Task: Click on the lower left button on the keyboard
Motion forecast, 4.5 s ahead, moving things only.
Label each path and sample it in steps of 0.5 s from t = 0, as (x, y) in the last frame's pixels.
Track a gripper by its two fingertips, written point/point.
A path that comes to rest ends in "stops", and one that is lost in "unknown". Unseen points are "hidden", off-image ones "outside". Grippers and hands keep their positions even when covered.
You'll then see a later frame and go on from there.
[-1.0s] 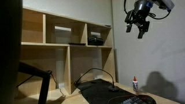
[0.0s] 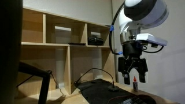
black robot gripper: (127, 84)/(143, 82) (120, 101)/(137, 98) outside outside outside outside outside outside outside outside

